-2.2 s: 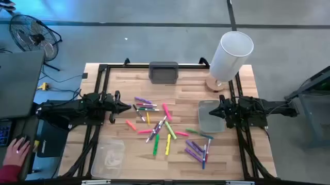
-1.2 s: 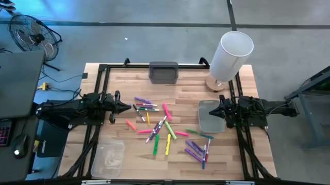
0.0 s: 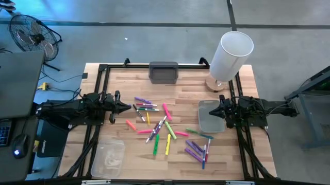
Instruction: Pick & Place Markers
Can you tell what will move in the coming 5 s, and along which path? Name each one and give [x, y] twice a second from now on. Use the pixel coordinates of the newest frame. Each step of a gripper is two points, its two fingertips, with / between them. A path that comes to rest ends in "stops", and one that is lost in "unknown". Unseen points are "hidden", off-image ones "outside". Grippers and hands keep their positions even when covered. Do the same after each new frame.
purple marker: [122, 109] [122, 109] [122, 109] [122, 109] [122, 109] [122, 109] [122, 109] [120, 107] [118, 105] [115, 129] hidden
robot's left gripper: [131, 108]/[131, 108] [131, 107]/[131, 107] [131, 99]/[131, 99] [133, 91]/[134, 92] [122, 102]/[124, 106] [122, 105]/[124, 108] [120, 106]/[122, 110] [120, 108]/[121, 110] [118, 103]/[119, 104] [113, 133]/[115, 134] [109, 160]/[110, 161]

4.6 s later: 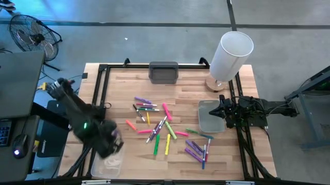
purple marker: [114, 135] hidden hidden [113, 160] stops
robot's left gripper: [111, 142]/[113, 143] [110, 161]/[112, 162] [109, 159]/[113, 161] [102, 143]/[107, 147] [117, 121]/[117, 121] [139, 110]/[139, 110] [154, 111]/[154, 111] [156, 113]/[156, 113] [140, 111]/[140, 111] [128, 112]/[128, 112] [122, 114]/[122, 114]
robot's right gripper: [209, 114]/[209, 114] [209, 114]/[209, 114] [209, 114]/[209, 114] [209, 114]/[209, 114] [209, 114]/[209, 114] [209, 114]/[209, 114] [209, 113]/[209, 113] [209, 105]/[209, 105] [190, 99]/[190, 99] [177, 121]/[177, 121] [181, 136]/[181, 136]

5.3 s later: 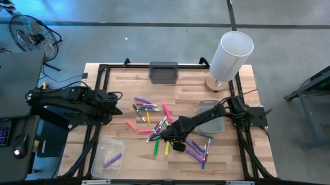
thin pink marker: [181, 134] hidden hidden [162, 79] hidden hidden hidden [162, 79] stops
thick yellow highlighter: [168, 144] [168, 144] [165, 144] [162, 144] stops
robot's left gripper: [122, 114]/[122, 114] [122, 114]/[122, 114] [123, 112]/[123, 112] [124, 108]/[124, 108] [124, 102]/[124, 102] [124, 101]/[124, 101] [123, 104]/[123, 104] [121, 104]/[123, 107] [121, 105]/[122, 110] [132, 113]/[132, 118] [144, 113]/[142, 117]
robot's right gripper: [180, 138]/[181, 134] [180, 138]/[180, 135] [174, 128]/[175, 127] [168, 93]/[168, 92] [157, 71]/[157, 70] [163, 76]/[163, 75] [163, 71]/[165, 68] [167, 88]/[167, 88] [169, 120]/[169, 120] [178, 130]/[178, 130] [187, 123]/[187, 123]

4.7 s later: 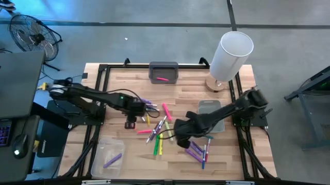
black and white marker: [139, 113] hidden hidden hidden hidden hidden [205, 117] [206, 116] [208, 116] [210, 116] hidden
thin yellow marker: [148, 118] hidden hidden hidden [156, 120] stops
robot's left gripper: [137, 114]/[136, 119] [144, 115]/[141, 119] [141, 116]/[140, 118] [142, 117]/[142, 117] [160, 112]/[160, 113] [196, 98]/[196, 98] [208, 107]/[208, 107] [200, 110]/[200, 110] [173, 105]/[173, 105] [156, 117]/[156, 117] [133, 117]/[133, 117]
robot's right gripper: [182, 130]/[182, 130] [192, 118]/[192, 118] [194, 115]/[194, 115] [194, 116]/[194, 116] [203, 121]/[203, 121] [212, 120]/[212, 120] [213, 120]/[213, 120] [213, 122]/[213, 122] [213, 122]/[213, 122] [212, 123]/[212, 122] [191, 122]/[191, 122]

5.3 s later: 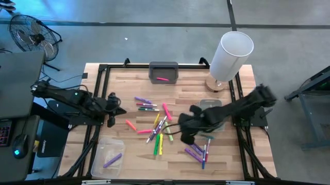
thin green marker: hidden [192, 131] [192, 131] [192, 131] hidden hidden hidden [161, 77] stops
robot's left gripper: [126, 112]/[126, 112] [123, 111]/[123, 111] [123, 112]/[123, 112] [123, 111]/[123, 111] [124, 104]/[124, 104] [125, 97]/[126, 99] [124, 94]/[126, 99] [125, 102]/[127, 107] [134, 110]/[136, 115] [152, 113]/[152, 119] [169, 106]/[166, 110]
robot's right gripper: [184, 126]/[184, 126] [189, 133]/[190, 129] [187, 132]/[188, 129] [182, 129]/[182, 128] [160, 95]/[160, 94] [156, 69]/[156, 68] [159, 69]/[161, 65] [162, 82]/[163, 80] [171, 112]/[171, 112] [194, 115]/[194, 115] [202, 116]/[202, 116]

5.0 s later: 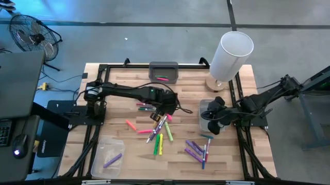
thick pink highlighter: [167, 112] [167, 111] [169, 108] [176, 102] [184, 91] [190, 80] [196, 73] stops
robot's left gripper: [169, 106]/[166, 110] [167, 107]/[164, 110] [167, 109]/[164, 112] [168, 111]/[166, 113] [183, 97]/[181, 101] [179, 96]/[179, 102] [171, 111]/[171, 112] [153, 130]/[153, 130] [132, 119]/[132, 119] [126, 111]/[126, 111] [129, 105]/[131, 110]
robot's right gripper: [202, 116]/[202, 116] [202, 108]/[202, 108] [201, 105]/[201, 105] [201, 109]/[201, 109] [201, 108]/[201, 108] [201, 102]/[201, 102] [201, 105]/[201, 105] [199, 111]/[199, 111] [187, 113]/[187, 113] [170, 111]/[170, 111] [170, 108]/[170, 108]

